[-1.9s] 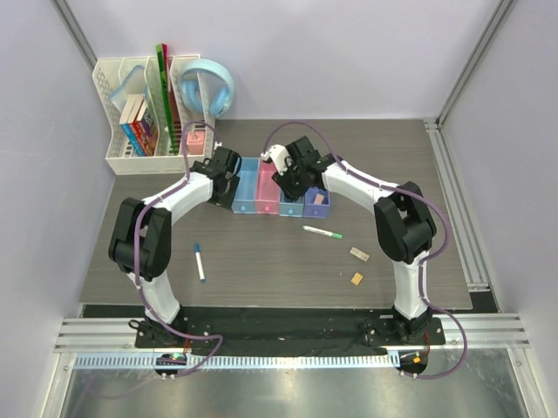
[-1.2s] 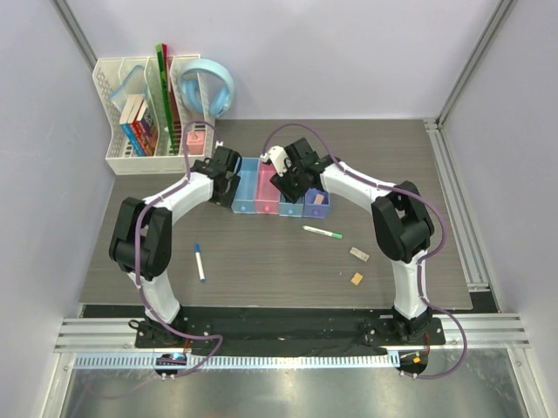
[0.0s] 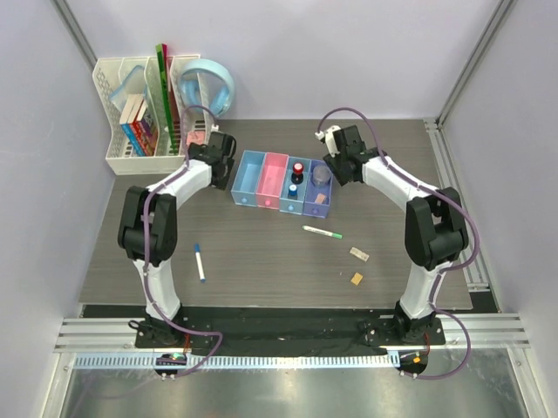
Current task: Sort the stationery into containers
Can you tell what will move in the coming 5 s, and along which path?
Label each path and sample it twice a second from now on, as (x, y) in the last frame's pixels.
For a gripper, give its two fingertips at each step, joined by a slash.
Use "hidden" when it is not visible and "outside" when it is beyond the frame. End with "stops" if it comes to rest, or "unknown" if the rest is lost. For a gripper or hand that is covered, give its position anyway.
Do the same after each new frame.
four-compartment pastel organizer: (282, 184) (282, 184) (282, 183) (290, 184) (297, 183) stops
blue-capped small bottle: (293, 191) (293, 191) (293, 191) (300, 190) (307, 189) stops
small pink eraser: (320, 199) (320, 199) (320, 197) (328, 194) (335, 192) stops
robot's left gripper: (185, 174)/(211, 183) (188, 172)/(213, 181) (194, 173)/(218, 183) (203, 177)/(227, 188) (206, 177)/(230, 188) (185, 192)/(212, 203) (186, 231)/(213, 240) (186, 241)/(212, 247) (189, 253)/(214, 252) (199, 257)/(207, 256) (205, 257)/(205, 257)
robot's right gripper: (343, 178)/(355, 170) (340, 188)/(351, 181) (338, 190)/(349, 183) (343, 178)/(355, 173) (348, 177)/(361, 171) (358, 172)/(375, 160) (358, 186)/(374, 174) stops

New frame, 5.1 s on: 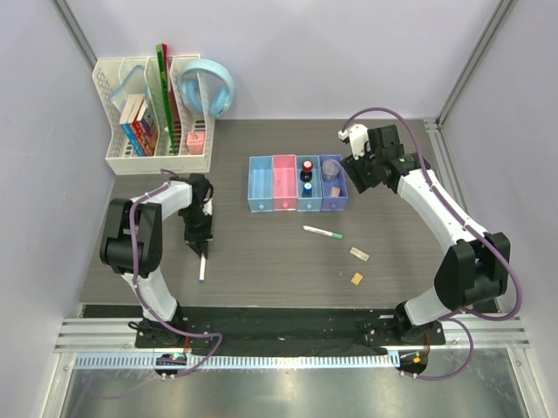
blue-capped white marker: (202, 264) (228, 212) (252, 184) (275, 179) (286, 180) (288, 181) (289, 181) (289, 181) (289, 181) hidden hidden
green-capped white marker: (323, 232) (323, 232) (323, 232) (323, 232) (323, 232) (323, 231) (323, 231) hidden (332, 206) (313, 201) (307, 199)
robot's left gripper: (205, 257)/(206, 257) (222, 198)/(222, 198) (265, 168)/(266, 168) (284, 164)/(285, 164) (283, 172)/(289, 171) (279, 174)/(289, 172) (265, 166)/(278, 167) (266, 185)/(279, 187) (284, 185)/(291, 189) (292, 192)/(296, 198) (294, 203)/(296, 207)
robot's right gripper: (355, 184)/(371, 173) (354, 184)/(370, 173) (350, 190)/(365, 179) (349, 194)/(364, 183) (330, 221)/(342, 208) (325, 237)/(335, 223) (328, 233)/(328, 233) (341, 225)/(341, 225) (336, 206)/(336, 206) (317, 201)/(317, 201) (312, 198)/(312, 198)

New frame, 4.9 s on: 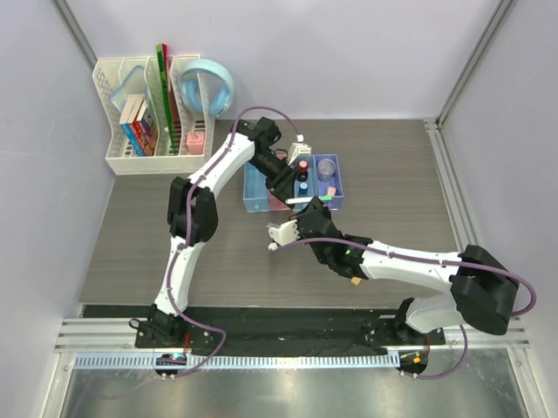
green-capped white marker: (309, 199) (305, 199) hidden (311, 224) (311, 220) (311, 220) (311, 220) (312, 225) (302, 199) (280, 156) (277, 170)
robot's left gripper: (293, 203)/(295, 207) (297, 206)/(297, 206) (292, 209)/(292, 209) (280, 206)/(285, 209) (271, 203)/(281, 208) (263, 206)/(274, 212) (248, 204)/(260, 211) (225, 204)/(239, 210) (221, 206)/(234, 211) (211, 207)/(227, 212) (208, 208)/(224, 213)
robot's right gripper: (314, 199)/(314, 198) (307, 197)/(307, 197) (306, 200)/(305, 181) (321, 202)/(330, 178) (322, 231)/(329, 211) (321, 234)/(328, 218) (318, 226)/(321, 220) (319, 227)/(319, 226) (310, 206)/(310, 206) (282, 163)/(282, 163) (280, 174)/(280, 174)

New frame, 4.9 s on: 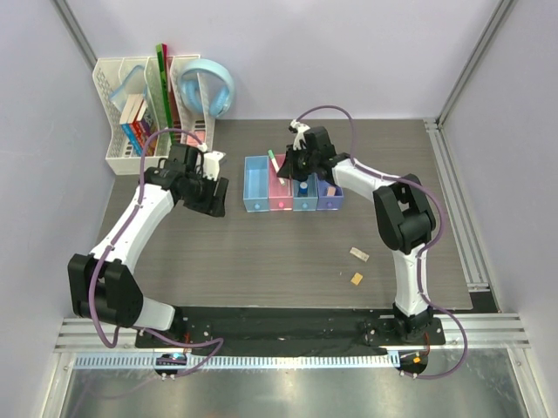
green-capped white marker: (276, 167) (280, 182) stops
beige rectangular eraser: (359, 254) (359, 254) (359, 254) (359, 254) (359, 254) (360, 252) (361, 247) (363, 245) hidden (391, 176) (388, 159)
robot's left gripper: (208, 208)/(224, 213) (208, 207)/(224, 212) (213, 208)/(229, 213) (249, 224)/(263, 237) (294, 234)/(305, 252) (303, 233)/(314, 253) (305, 224)/(316, 245) (318, 240)/(327, 264) (346, 253)/(356, 279) (352, 270)/(363, 294) (358, 272)/(364, 285)
robot's right gripper: (280, 175)/(280, 175) (279, 174)/(287, 172) (314, 184)/(324, 173) (358, 242)/(367, 229) (360, 253)/(367, 239) (359, 261)/(366, 249) (362, 249)/(363, 249) (378, 228)/(380, 227) (391, 204)/(394, 203) (390, 186)/(393, 185) (388, 166)/(391, 165)

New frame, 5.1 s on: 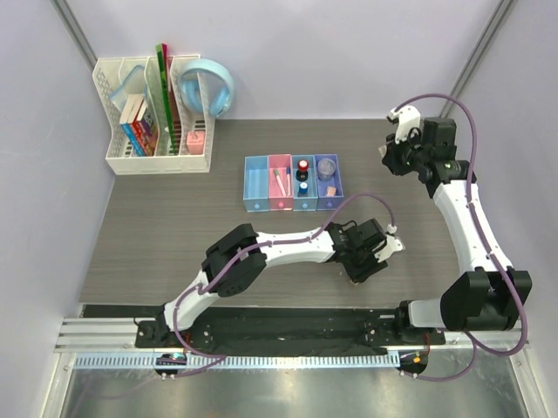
beige rectangular eraser: (387, 155) (353, 136) (354, 138) (354, 138) (352, 138) (339, 140) (324, 142) (298, 140) (286, 142) hidden hidden
small orange eraser: (357, 279) (355, 279) (354, 278) (352, 276) hidden hidden (289, 246) hidden hidden hidden hidden
robot's left gripper: (359, 272)/(364, 282) (361, 272)/(365, 281) (357, 266)/(364, 282) (351, 261)/(358, 275) (346, 264)/(351, 277) (347, 270)/(347, 271) (287, 241)/(288, 242) (258, 193)/(259, 194) (249, 186)/(250, 187) (256, 183)/(261, 185) (245, 176)/(261, 183)
robot's right gripper: (385, 160)/(388, 159) (353, 140)/(356, 138) (354, 144)/(357, 142) (355, 143)/(358, 141) (354, 143)/(357, 141) (348, 145)/(351, 143) (324, 146)/(326, 144) (299, 144)/(301, 143) (282, 150)/(284, 148) (269, 152)/(271, 151) (262, 159)/(264, 158)

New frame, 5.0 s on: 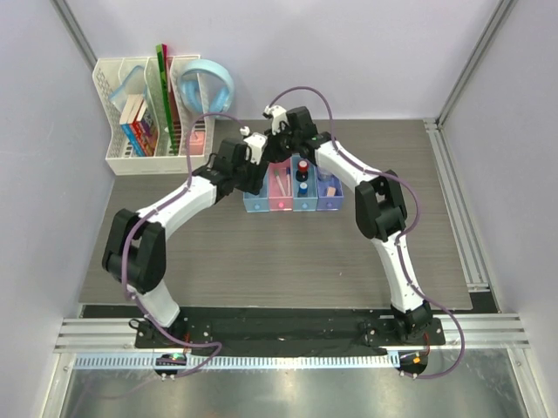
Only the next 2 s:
robot's left gripper: (246, 177)/(262, 184) (229, 163)/(247, 169) (213, 166)/(240, 176) (174, 165)/(207, 172) (164, 186)/(197, 191)
robot's right gripper: (263, 158)/(265, 157) (255, 170)/(258, 167) (269, 174)/(287, 158) (363, 168)/(391, 155) (379, 190)/(410, 176)

